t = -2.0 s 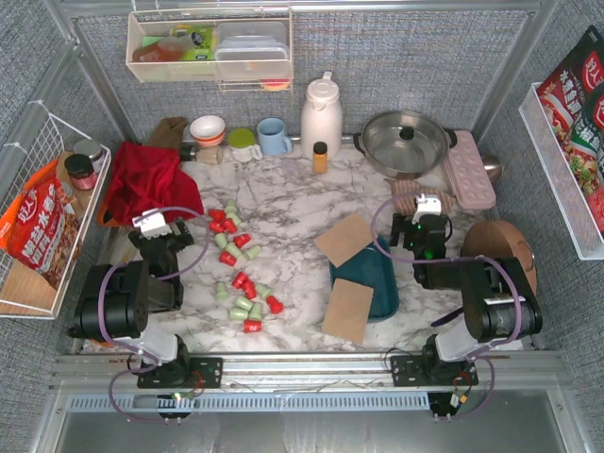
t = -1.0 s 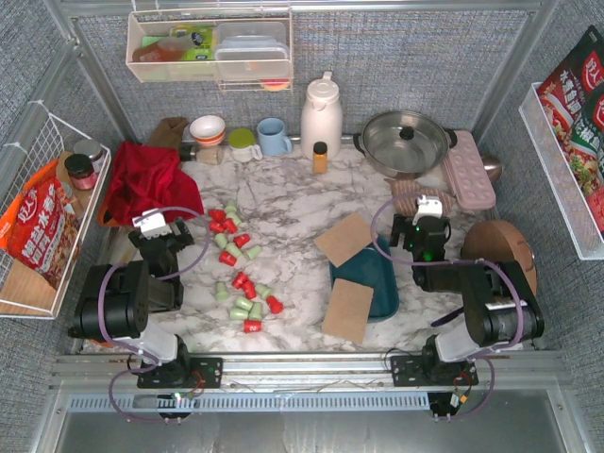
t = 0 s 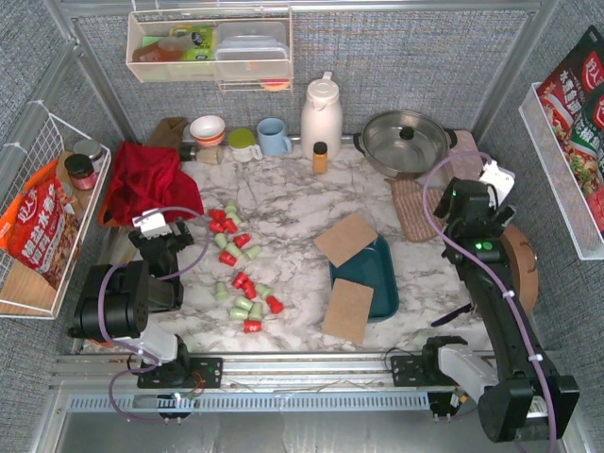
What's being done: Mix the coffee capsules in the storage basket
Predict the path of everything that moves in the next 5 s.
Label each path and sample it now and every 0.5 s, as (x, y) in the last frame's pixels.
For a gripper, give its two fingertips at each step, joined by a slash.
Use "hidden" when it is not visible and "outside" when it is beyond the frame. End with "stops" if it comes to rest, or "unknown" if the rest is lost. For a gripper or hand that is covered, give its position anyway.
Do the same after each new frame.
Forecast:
brown cardboard sheet: (345, 239) (345, 239) (345, 239) (345, 239) (345, 239) (345, 239) (345, 239) (356, 226) (378, 194) hidden hidden
robot's left gripper: (150, 231)/(180, 221) (150, 231)/(180, 221) (150, 231)/(180, 221) (128, 192)/(158, 177) (129, 190)/(160, 174) (130, 202)/(162, 187) (129, 202)/(161, 188) (129, 202)/(161, 188) (132, 202)/(164, 187) (139, 200)/(170, 187) (140, 201)/(171, 188)
robot's right gripper: (454, 204)/(490, 221) (431, 230)/(464, 245) (376, 237)/(408, 241) (351, 239)/(381, 244) (349, 242)/(374, 252) (345, 239)/(367, 252) (336, 242)/(354, 253) (349, 235)/(349, 236) (400, 191)/(401, 192) (420, 182)/(421, 182) (436, 180)/(459, 196)

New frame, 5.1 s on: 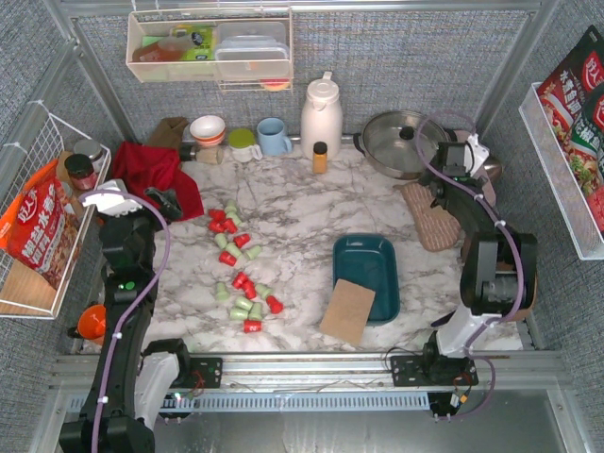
brown cardboard sheet: (347, 311) (347, 311) (347, 311) (348, 310) (350, 309) (351, 307) (351, 306) (354, 305) (356, 295) (334, 280) (324, 292)
robot's left gripper: (140, 201)/(171, 188) (156, 197)/(187, 187) (227, 218)/(258, 219) (284, 268)/(313, 278) (315, 287)/(338, 298) (312, 283)/(335, 294) (311, 290)/(331, 296) (326, 293)/(339, 295) (341, 279)/(341, 279) (323, 258)/(323, 258) (308, 285)/(308, 285)
robot's right gripper: (433, 179)/(460, 197) (392, 189)/(427, 194) (360, 269)/(388, 263) (359, 305)/(381, 298) (356, 306)/(376, 301) (354, 303)/(375, 299) (354, 304)/(375, 299) (353, 303)/(374, 299) (354, 291)/(378, 284) (348, 271)/(366, 251) (319, 284)/(320, 259)

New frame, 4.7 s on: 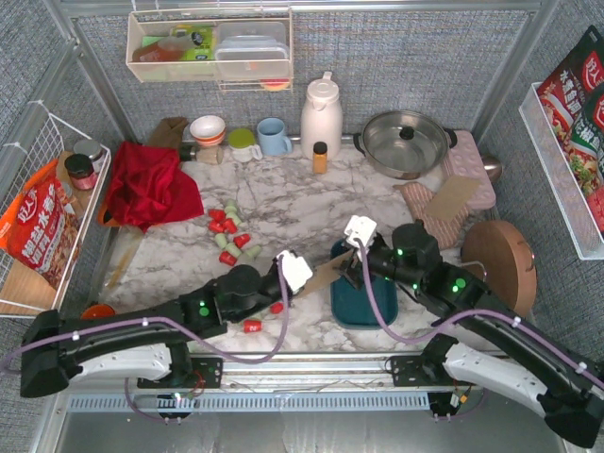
brown cardboard sheet: (324, 275) (324, 302) (318, 279) (316, 278) hidden hidden (448, 228) (452, 228) stops
teal storage basket: (363, 282) (363, 282) (363, 282) (363, 282) (363, 282) (363, 282) (363, 282) (363, 282) (363, 280) (362, 275) (356, 239)
robot's left gripper: (316, 269)/(316, 269) (307, 284)/(307, 284) (306, 276)/(306, 276) (308, 274)/(308, 274) (243, 231)/(278, 249) (189, 248)/(219, 245) (206, 247)/(242, 243) (243, 246)/(279, 248) (254, 248)/(289, 251) (249, 251)/(285, 254) (248, 252)/(282, 254)
robot's right gripper: (333, 269)/(346, 244) (317, 292)/(315, 268) (327, 286)/(328, 264) (314, 283)/(314, 281) (346, 234)/(346, 234) (415, 207)/(415, 207) (429, 177)/(460, 192) (398, 193)/(423, 206) (394, 256)/(415, 262) (389, 284)/(390, 284) (383, 243)/(383, 243)

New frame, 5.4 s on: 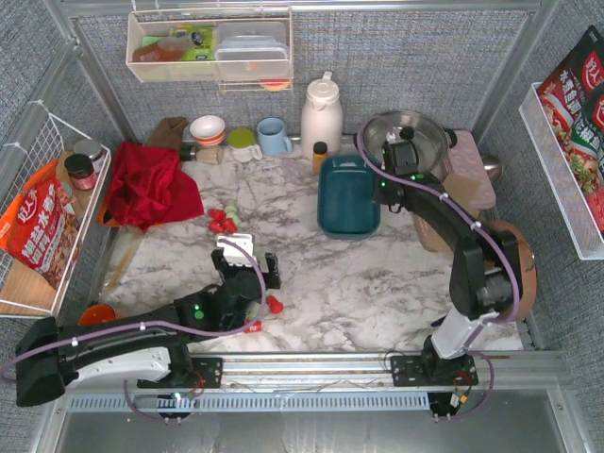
teal storage basket: (349, 196) (354, 211) stops
robot's left gripper: (242, 256)/(277, 257) (234, 257)/(268, 256) (239, 257)/(273, 256) (250, 279)/(282, 282) (263, 292)/(285, 294) (270, 299)/(291, 302) (270, 306)/(291, 308) (286, 303)/(305, 305) (284, 291)/(304, 293) (271, 294)/(297, 292) (275, 292)/(299, 287)
robot's right gripper: (374, 197)/(374, 197) (378, 211)/(378, 211) (381, 207)/(399, 209) (369, 225)/(389, 223) (364, 224)/(383, 223) (363, 225)/(382, 224) (361, 227)/(380, 225) stops

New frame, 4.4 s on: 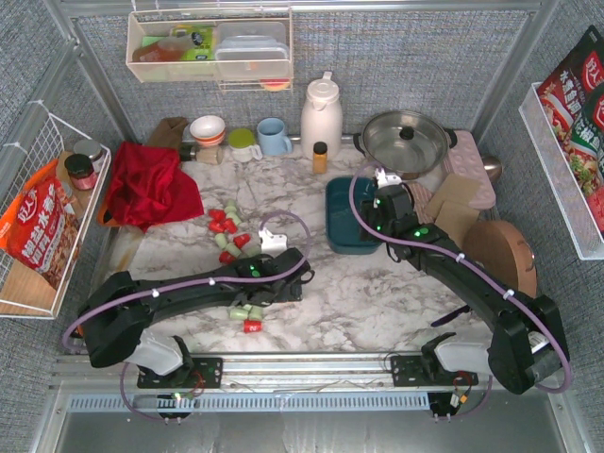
robot's left gripper: (271, 293)/(298, 291) (275, 292)/(299, 287) (276, 298)/(302, 289) (277, 302)/(301, 292) (276, 295)/(302, 287) (272, 289)/(294, 290) (281, 288)/(299, 291) (286, 292)/(294, 294) (294, 278)/(303, 281) (314, 253)/(321, 259) (322, 247)/(329, 253)
robot's right gripper: (359, 227)/(378, 226) (359, 228)/(378, 226) (357, 228)/(376, 226) (356, 228)/(375, 226) (355, 228)/(374, 226) (355, 229)/(373, 227) (353, 229)/(371, 227) (352, 230)/(371, 228) (343, 228)/(361, 226) (324, 241)/(338, 238) (318, 249)/(333, 245)

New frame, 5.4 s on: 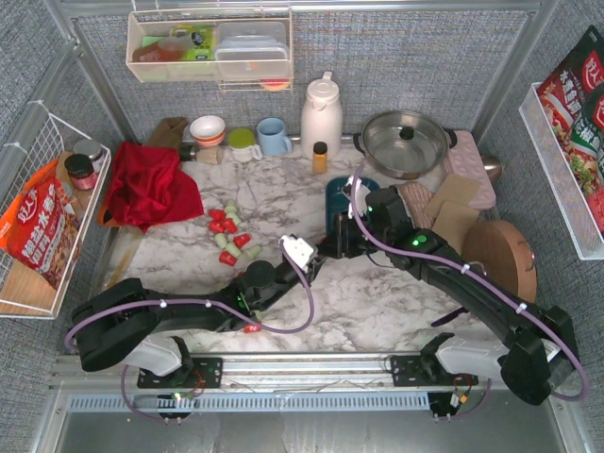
red coffee capsule: (323, 247) hidden hidden hidden hidden hidden hidden hidden hidden hidden (342, 195)
robot's left gripper: (322, 247)/(329, 253) (294, 239)/(323, 257) (249, 247)/(283, 246) (219, 288)/(248, 273) (203, 303)/(226, 287) (210, 298)/(231, 286) (215, 296)/(231, 287) (215, 298)/(232, 289) (217, 293)/(230, 287) (240, 260)/(253, 257) (286, 246)/(298, 252)
robot's right gripper: (319, 250)/(326, 247) (326, 235)/(336, 232) (345, 200)/(357, 198) (332, 192)/(355, 188) (327, 221)/(349, 214) (327, 223)/(349, 216) (326, 225)/(349, 218) (326, 226)/(348, 219) (325, 226)/(347, 218) (319, 225)/(341, 217) (314, 238)/(333, 232)

